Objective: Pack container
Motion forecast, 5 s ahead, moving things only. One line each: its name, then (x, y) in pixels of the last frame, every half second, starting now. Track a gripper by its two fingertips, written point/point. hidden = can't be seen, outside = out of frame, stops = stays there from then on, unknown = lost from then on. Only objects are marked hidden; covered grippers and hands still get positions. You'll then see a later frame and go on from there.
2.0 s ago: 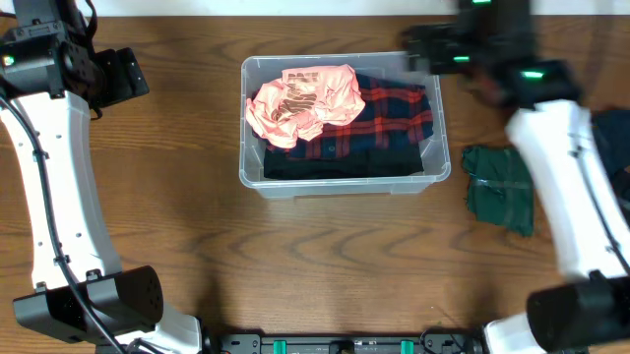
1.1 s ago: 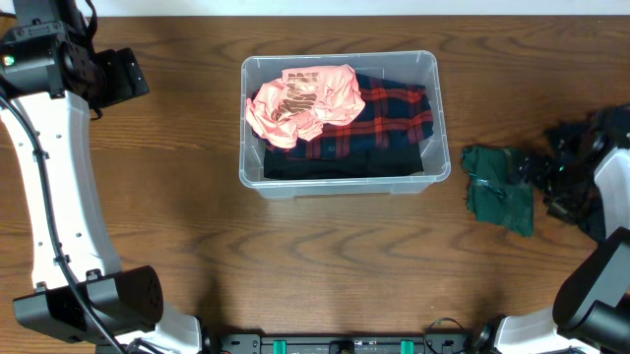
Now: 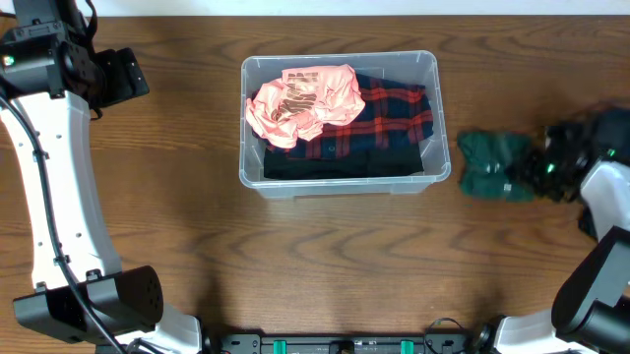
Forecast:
green taped cloth bundle: (496, 165) (452, 50) (389, 69) (391, 82) (392, 95) (394, 105) stops
robot's right gripper: (509, 169)/(513, 172) (466, 60)/(471, 62) (407, 78)/(412, 80) (391, 83)/(433, 95) (408, 57)/(414, 58) (387, 98)/(390, 98) (465, 29)/(518, 39) (607, 91)/outside (588, 142)/(623, 176) (580, 155)/(611, 185) (581, 169)/(589, 177)

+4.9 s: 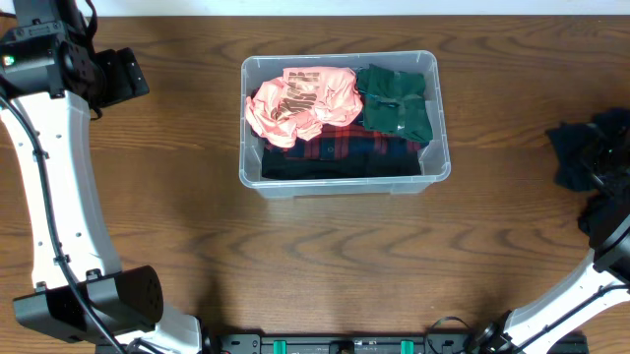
navy taped cloth bundle: (594, 148) (588, 147) (534, 73) (393, 84) (352, 103) (338, 119) (330, 127) (315, 142) (314, 146) stops
robot's right gripper: (577, 165)/(596, 184) (573, 166)/(573, 166) (537, 77)/(537, 77) (398, 89)/(398, 89) (355, 99)/(356, 99) (309, 128)/(310, 128) (294, 142)/(308, 141) (263, 167)/(291, 158) (304, 124)/(313, 121) (321, 129)/(321, 129) (325, 124)/(343, 118)

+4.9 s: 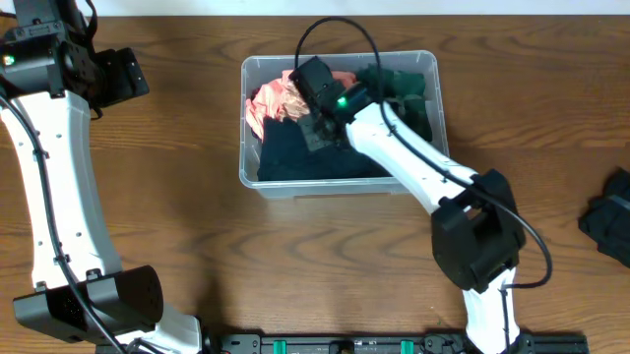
black taped cloth bundle: (613, 217) (613, 217) (613, 217) (613, 217) (613, 217) (613, 217) (598, 196) (501, 159) (385, 119) (381, 154) (383, 148)
robot's right gripper: (323, 130)/(325, 129) (438, 83)/(495, 87) (575, 135)/(628, 167) (628, 201)/outside outside (614, 224)/outside (609, 222)/(610, 223) (557, 99)/(557, 100) (418, 112)/(418, 111) (404, 133)/(404, 132) (410, 126)/(411, 125)

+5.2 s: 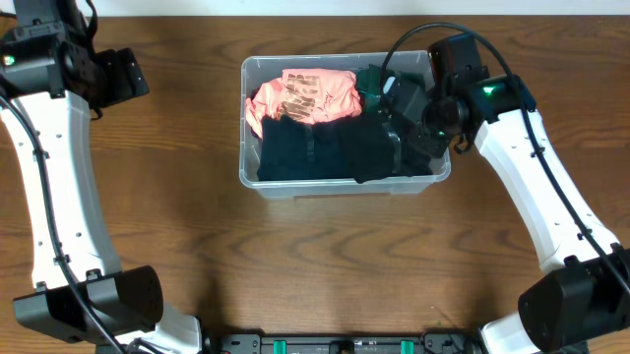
robot's left gripper: (72, 101)/(130, 82) (72, 100)/(130, 81) (72, 100)/(130, 81) (71, 101)/(130, 82) (71, 101)/(130, 82) (71, 101)/(130, 82) (71, 101)/(130, 82) (58, 99)/(122, 77) (57, 153)/(131, 130) (123, 139)/(184, 130) (164, 173)/(218, 171)
robot's right gripper: (416, 130)/(416, 129) (375, 135)/(403, 95) (388, 128)/(388, 128) (379, 153)/(379, 153) (374, 106)/(392, 98) (473, 51)/(526, 52) (503, 61)/(553, 70) stops

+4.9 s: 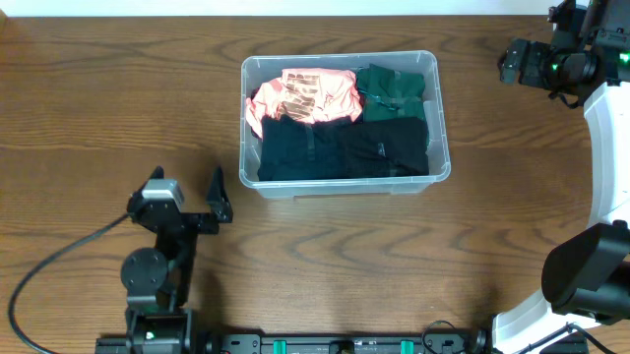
robot's left gripper: (163, 168)/(217, 167) (167, 187)/(219, 185) (168, 202)/(218, 197) stops
robot's right gripper: (503, 61)/(553, 71) (503, 61)/(553, 71) (503, 61)/(553, 71) (503, 61)/(553, 71) (503, 61)/(553, 71) (500, 57)/(554, 64) (495, 115)/(559, 113) (470, 172)/(531, 165) (459, 194)/(516, 187) (451, 200)/(505, 192) (451, 201)/(506, 192)

